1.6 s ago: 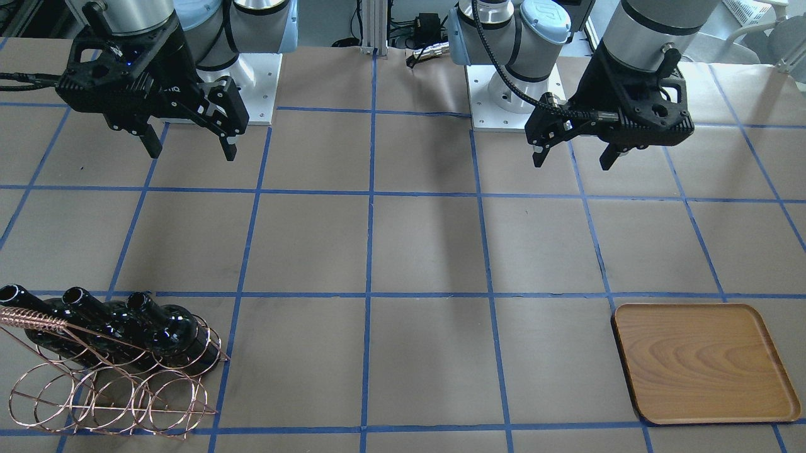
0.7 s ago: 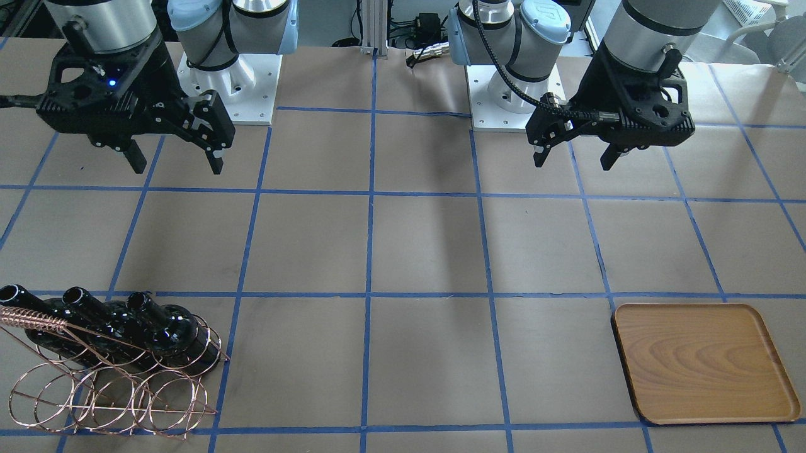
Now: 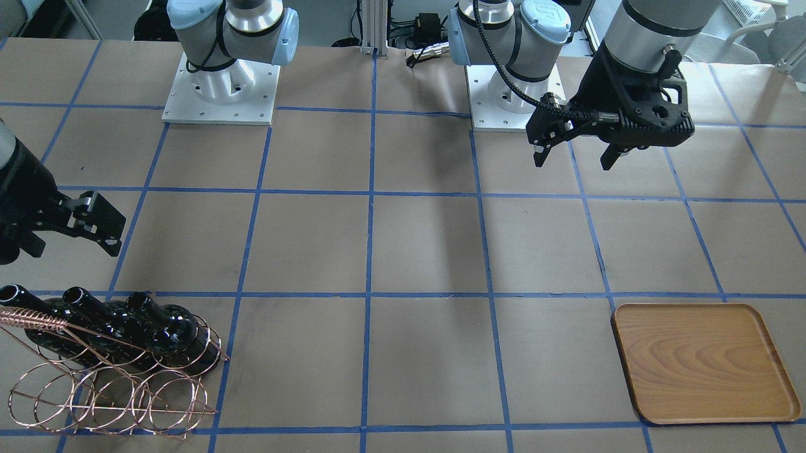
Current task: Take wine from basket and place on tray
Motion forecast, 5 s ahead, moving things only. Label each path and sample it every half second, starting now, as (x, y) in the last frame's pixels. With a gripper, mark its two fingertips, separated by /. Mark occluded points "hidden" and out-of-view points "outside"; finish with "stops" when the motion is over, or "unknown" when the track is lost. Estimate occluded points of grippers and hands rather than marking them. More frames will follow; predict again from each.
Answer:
dark wine bottle: (113, 326) (113, 326) (113, 326) (103, 302) (92, 279) (82, 255) (175, 233) (279, 210) (353, 193) (370, 188) (387, 183)
robot's left gripper: (599, 166)/(538, 163) (600, 166)/(539, 163) (598, 166)/(537, 163) (598, 163)/(538, 160) (636, 160)/(575, 163) (695, 163)/(634, 166) (713, 162)/(654, 166) stops
robot's right gripper: (110, 245)/(36, 244) (109, 281)/(39, 281) (112, 303)/(47, 303) (99, 308)/(68, 308) (72, 294)/(46, 294) (43, 218)/(14, 217) (128, 153)/(103, 150) (285, 156)/(265, 151) (372, 160)/(355, 155) (395, 150)/(379, 145) (398, 150)/(382, 144)

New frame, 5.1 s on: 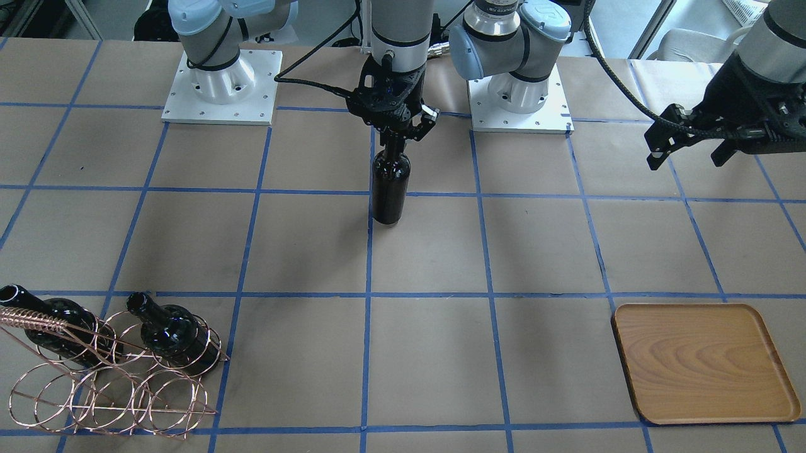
robot's left gripper: (711, 164)/(652, 167) (710, 164)/(651, 167) (707, 164)/(647, 167) (702, 163)/(643, 165) (685, 164)/(626, 167) (586, 153)/(525, 149) (481, 126)/(421, 118) (430, 122)/(375, 113) (420, 147)/(370, 139) (411, 149)/(367, 141) (403, 150)/(373, 144)
robot's right gripper: (398, 150)/(382, 144) (397, 152)/(380, 146) (411, 154)/(365, 139) (374, 156)/(319, 144) (267, 142)/(202, 133) (199, 136)/(128, 132) (204, 124)/(134, 122) stops

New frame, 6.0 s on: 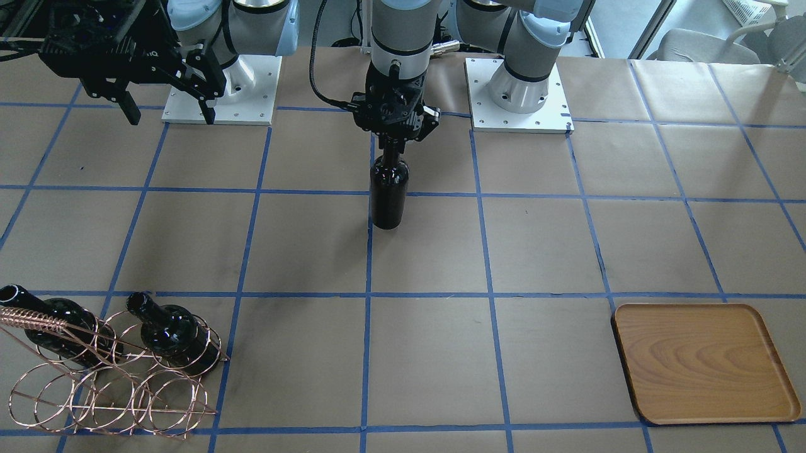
dark wine bottle: (389, 186) (478, 217) (568, 248) (657, 279) (711, 311) (739, 333) (742, 344) (743, 349) (744, 355) stops
robot's left gripper: (400, 150)/(382, 146) (462, 168)/(442, 164) (579, 211)/(558, 208) (705, 246)/(683, 241) (779, 283)/(757, 278) (800, 309)/(777, 304) (798, 318)/(777, 313) (801, 321)/(776, 315) outside/(772, 276) outside/(745, 205) (695, 176)/(629, 166)

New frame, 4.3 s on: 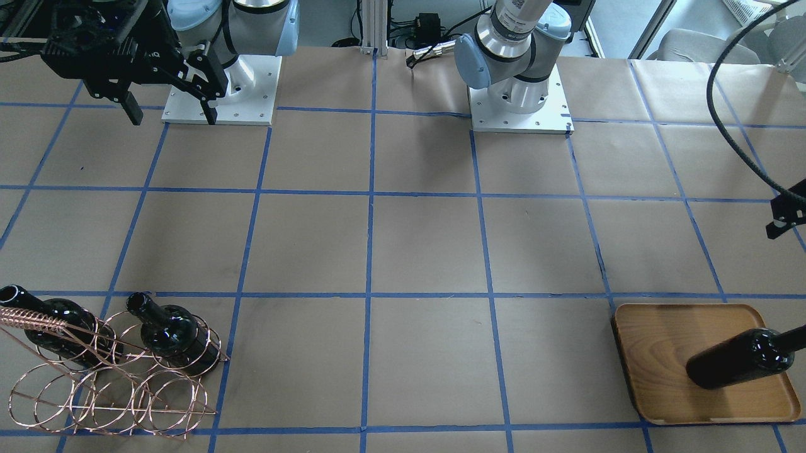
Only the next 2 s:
robot's left gripper: outside/(770, 240) (755, 195)/(689, 184) (642, 160)/(576, 154) (587, 140)/(521, 133) (579, 144)/(514, 136)

